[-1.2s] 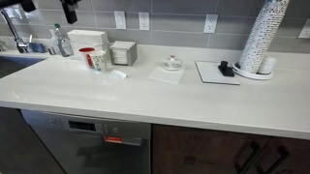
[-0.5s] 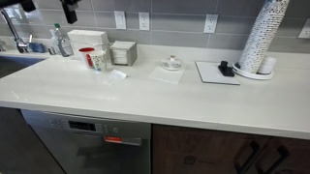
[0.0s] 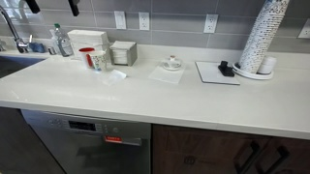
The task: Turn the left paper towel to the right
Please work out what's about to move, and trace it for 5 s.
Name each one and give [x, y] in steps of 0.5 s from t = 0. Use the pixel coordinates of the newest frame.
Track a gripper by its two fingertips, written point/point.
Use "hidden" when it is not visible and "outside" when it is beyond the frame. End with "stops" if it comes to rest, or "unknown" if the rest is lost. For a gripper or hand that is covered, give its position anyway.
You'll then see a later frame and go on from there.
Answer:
gripper: [77, 16]/[40, 14] [92, 29]/[64, 32] [106, 43]/[85, 49] [118, 53]/[101, 60] [122, 54]/[106, 61] [120, 55]/[104, 62] [122, 62]/[108, 68] [127, 66]/[113, 72] [126, 71]/[118, 74] [122, 74]/[121, 74] [122, 66]/[122, 66]

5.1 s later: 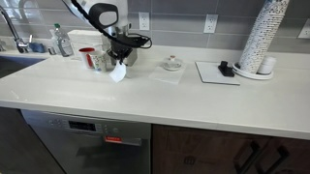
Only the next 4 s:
small white paper towel: [118, 72] [115, 70] [114, 69] [125, 77] [131, 80] stops
gripper: [121, 64]/[121, 64] [106, 46]/[105, 46] [114, 61]/[114, 61] [135, 77]/[134, 77] [143, 80]/[139, 80] [146, 67]/[132, 70] [131, 57]/[114, 59] [119, 56]/[100, 55] [116, 54]/[96, 51]

